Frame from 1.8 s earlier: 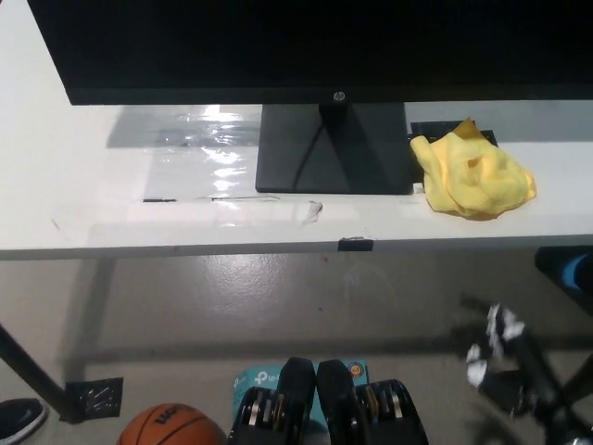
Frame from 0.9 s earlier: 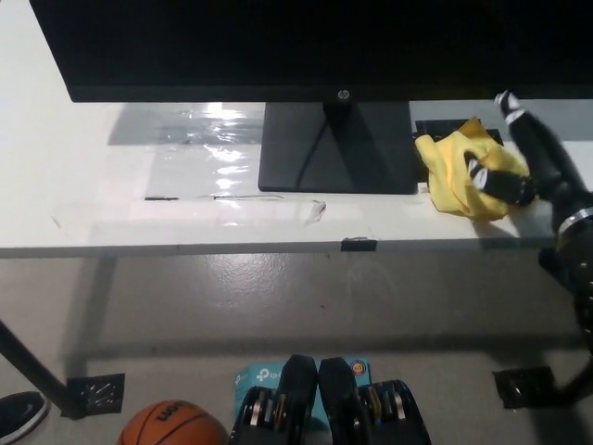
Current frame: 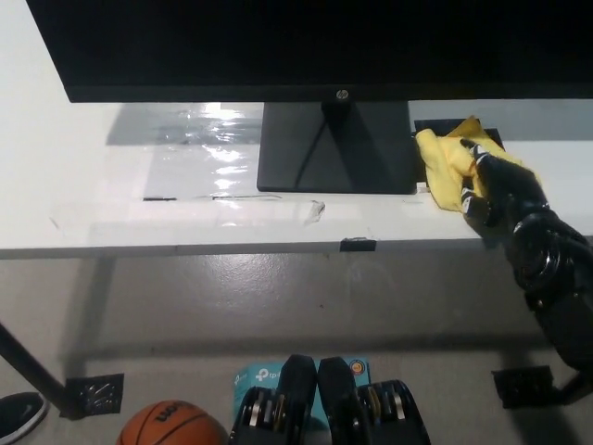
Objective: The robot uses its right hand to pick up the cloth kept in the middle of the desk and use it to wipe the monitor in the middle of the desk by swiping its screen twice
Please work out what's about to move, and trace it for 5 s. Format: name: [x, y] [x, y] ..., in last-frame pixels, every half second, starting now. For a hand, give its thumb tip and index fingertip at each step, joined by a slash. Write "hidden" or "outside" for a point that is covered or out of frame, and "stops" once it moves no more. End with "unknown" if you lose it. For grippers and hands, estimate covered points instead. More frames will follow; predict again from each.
yellow cloth: [476, 171] [485, 185] [521, 145] [557, 98] [580, 38] [528, 37] [444, 17] [326, 13] [374, 6] [481, 22] [533, 33]
right robot hand: [467, 178]/[461, 141] [486, 174]/[490, 158] [531, 128]/[544, 113] [567, 91]/[587, 78] outside [528, 0]/[543, 0] [440, 0]/[453, 0] [319, 0]/[331, 0] [367, 0]/[377, 0] [472, 0]/[480, 0] [525, 0]/[533, 0]

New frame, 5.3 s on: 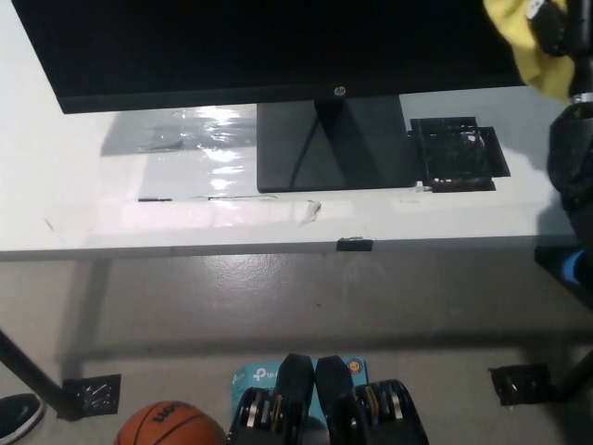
yellow cloth: [541, 33] [413, 23] [302, 30] [301, 41] [404, 93] [497, 175] [502, 199] [484, 194] [484, 206] [488, 253] [447, 351]
right robot hand: [536, 0]/[543, 0] [404, 0]/[410, 0] [288, 1]/[291, 0] [285, 9]/[289, 1] [393, 62]/[398, 41] [487, 147]/[490, 122] [484, 178]/[486, 145] [450, 181]/[452, 123] [455, 186]/[453, 111] [478, 181]/[487, 110] [471, 291]/[474, 232]

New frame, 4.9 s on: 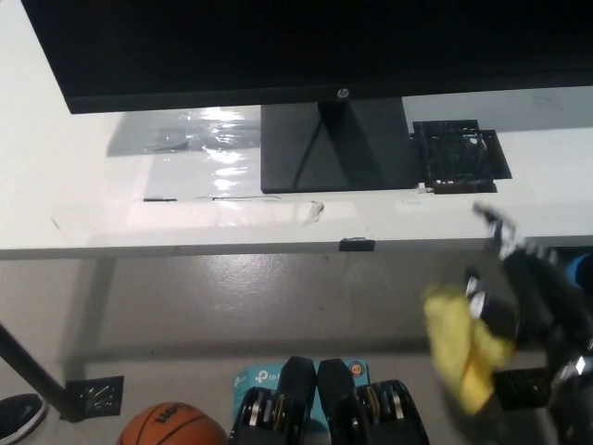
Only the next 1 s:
yellow cloth: [465, 348] [376, 365] [376, 365]
right robot hand: [471, 271]/[475, 207] [472, 371]/[471, 334] [484, 365]/[488, 335]

